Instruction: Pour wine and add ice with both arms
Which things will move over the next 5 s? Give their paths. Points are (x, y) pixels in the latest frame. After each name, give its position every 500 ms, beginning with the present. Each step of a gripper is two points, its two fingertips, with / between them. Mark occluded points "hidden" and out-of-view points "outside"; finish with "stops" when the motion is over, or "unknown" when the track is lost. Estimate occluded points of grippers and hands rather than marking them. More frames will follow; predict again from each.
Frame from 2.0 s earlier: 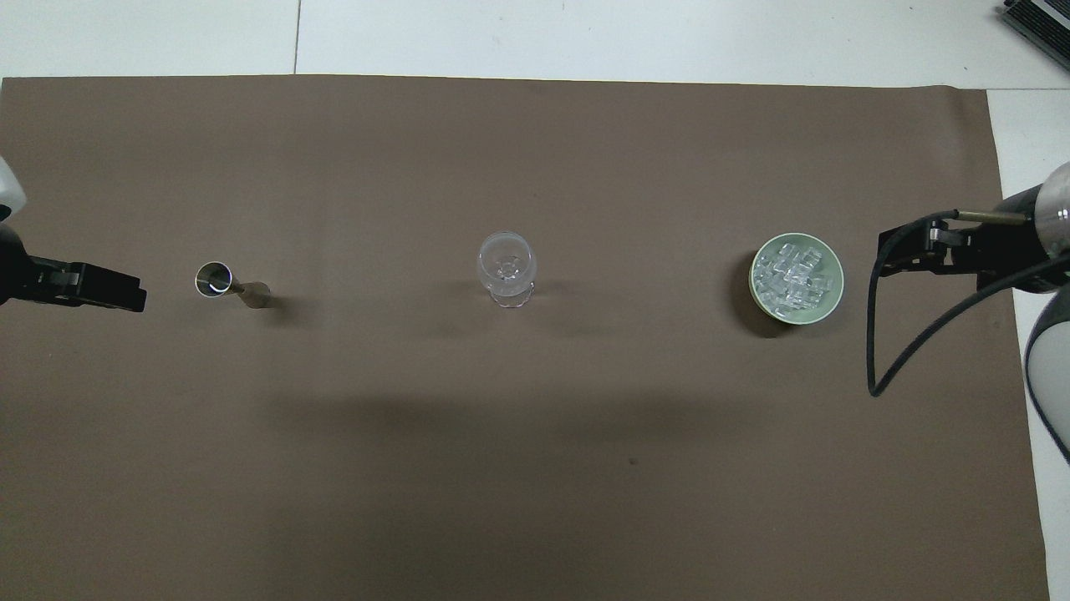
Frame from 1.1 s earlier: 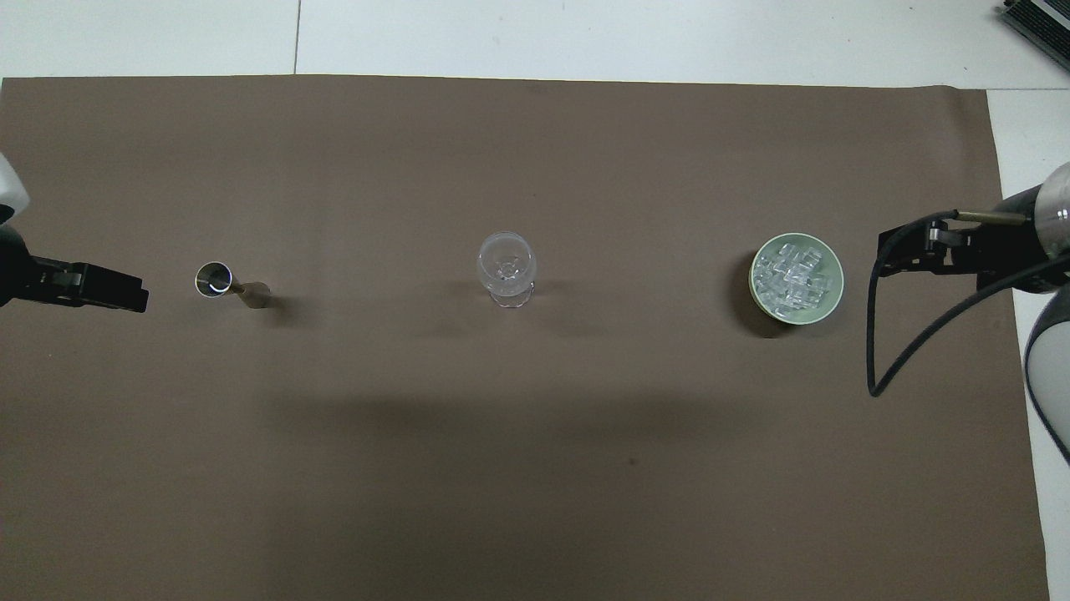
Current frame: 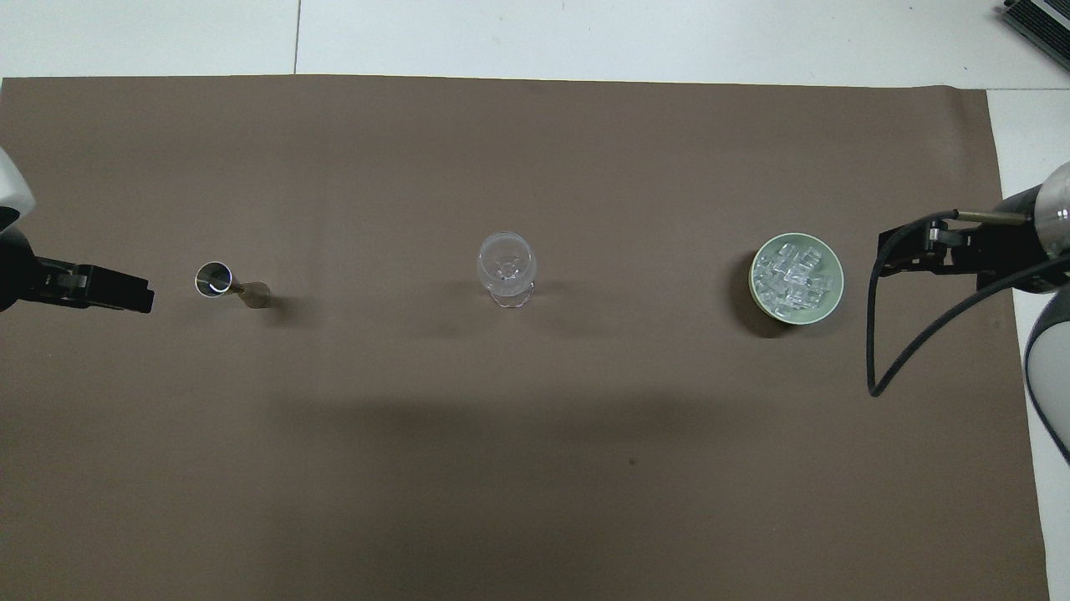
robot's left gripper: (149, 314)/(57, 321) (183, 304)/(108, 357) (170, 292)/(115, 363) (158, 278)/(122, 361) (126, 271)/(108, 356) (103, 276)/(96, 358) (116, 271)/(114, 344) (145, 268)/(146, 332) (163, 276)/(171, 334) (185, 271)/(199, 330) (201, 248)/(221, 305)

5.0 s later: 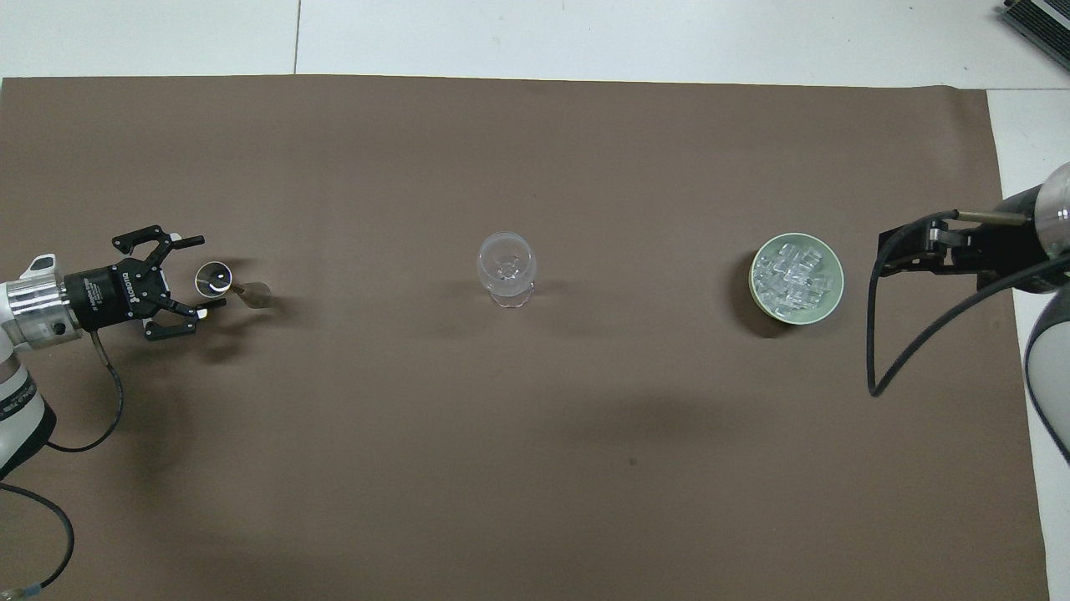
robot's left gripper: (202, 247)/(222, 304) (221, 244)/(241, 301) (229, 248)/(248, 304) (237, 254)/(252, 299) (239, 257)/(254, 299) (243, 261)/(255, 298) (243, 264)/(254, 296) (239, 267)/(248, 293) (242, 273)/(246, 287) (244, 274)/(249, 288) (255, 263)/(259, 278)

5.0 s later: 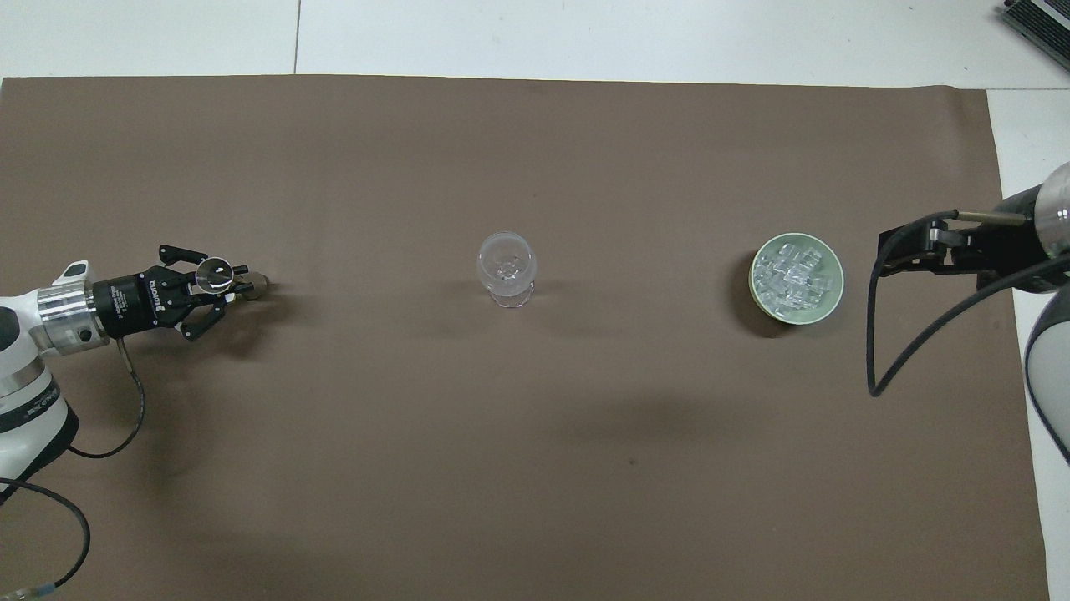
metal jigger: (232, 280) (279, 245) (298, 228) (355, 212) (409, 210) (425, 212) (436, 216) (454, 228) (461, 236) (471, 250) (472, 248)
robot's left gripper: (253, 265)/(257, 279) (292, 244)/(297, 259) (310, 228)/(315, 243) (370, 210)/(376, 225) (416, 206)/(423, 222) (429, 212)/(435, 228) (439, 218)/(444, 234) (455, 231)/(460, 248) (459, 241)/(462, 259) (466, 250)/(468, 268) (468, 244)/(469, 262)

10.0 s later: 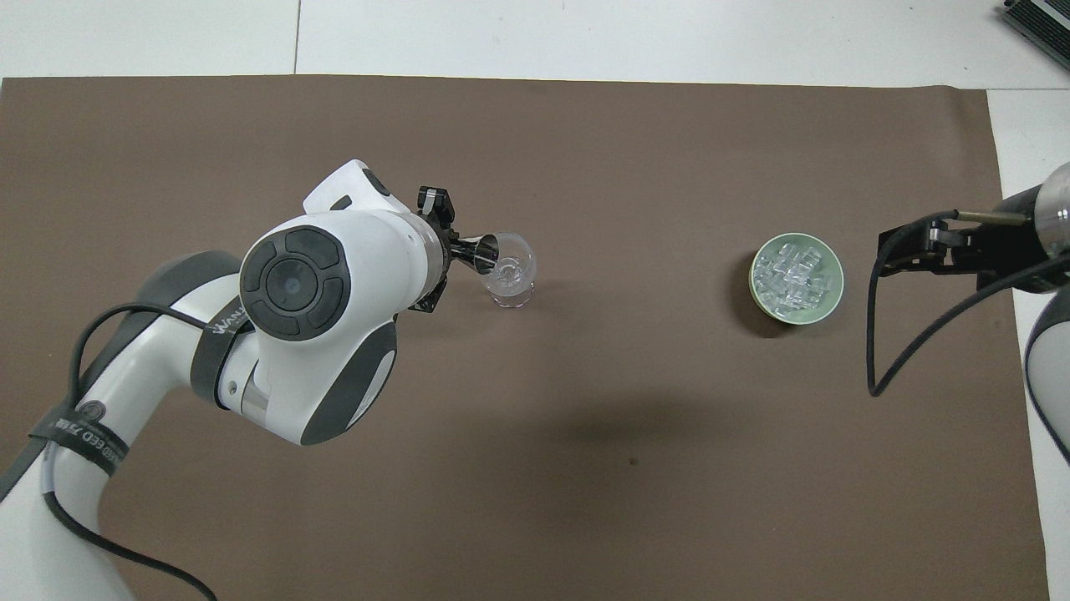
metal jigger: (470, 250) (470, 239) (471, 245) (473, 250) (482, 260) (490, 260) hidden hidden hidden hidden hidden

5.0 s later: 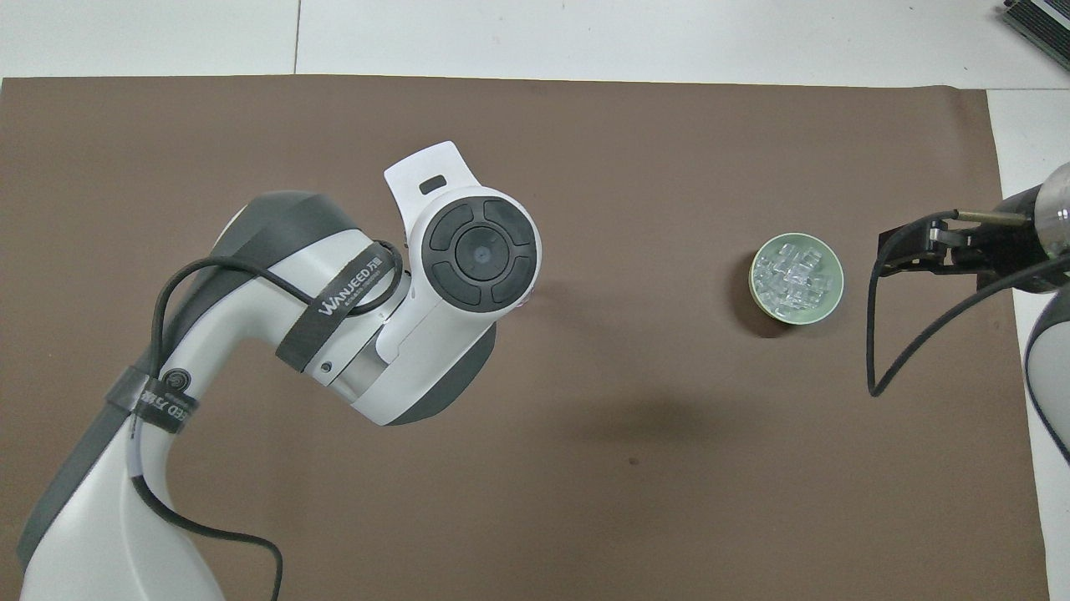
metal jigger: hidden hidden hidden hidden hidden hidden hidden hidden hidden (480, 237) (455, 214)
robot's left gripper: (456, 241)/(450, 258) (457, 244)/(451, 261) (457, 244)/(452, 261) (456, 240)/(450, 257) (453, 240)/(446, 257) (452, 238)/(446, 255) (451, 237)/(445, 254) (463, 236)/(456, 253) (461, 227)/(455, 245) (450, 224)/(444, 243) (411, 200)/(408, 220)

